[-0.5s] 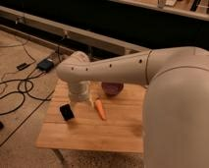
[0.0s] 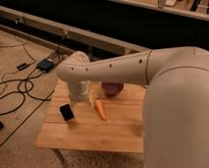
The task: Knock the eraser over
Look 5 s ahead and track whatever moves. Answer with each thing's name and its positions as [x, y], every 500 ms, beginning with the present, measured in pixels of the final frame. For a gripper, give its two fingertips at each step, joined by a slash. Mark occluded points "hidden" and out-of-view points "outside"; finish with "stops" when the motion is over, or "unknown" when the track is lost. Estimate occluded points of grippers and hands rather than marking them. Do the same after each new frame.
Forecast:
black eraser: [67, 112] [67, 112] [67, 112] [67, 112] [67, 112] [67, 112] [67, 112] [67, 112] [67, 111] [66, 109] [65, 108]
robot's right gripper: [73, 111]/[93, 109] [73, 111]/[93, 109] [73, 111]/[93, 109] [73, 111]/[93, 109] [73, 111]/[93, 109] [73, 111]/[93, 109] [73, 115]/[94, 111] [69, 121]/[88, 114] [65, 118]/[83, 111] [64, 105]/[81, 101] [63, 102]/[81, 100]

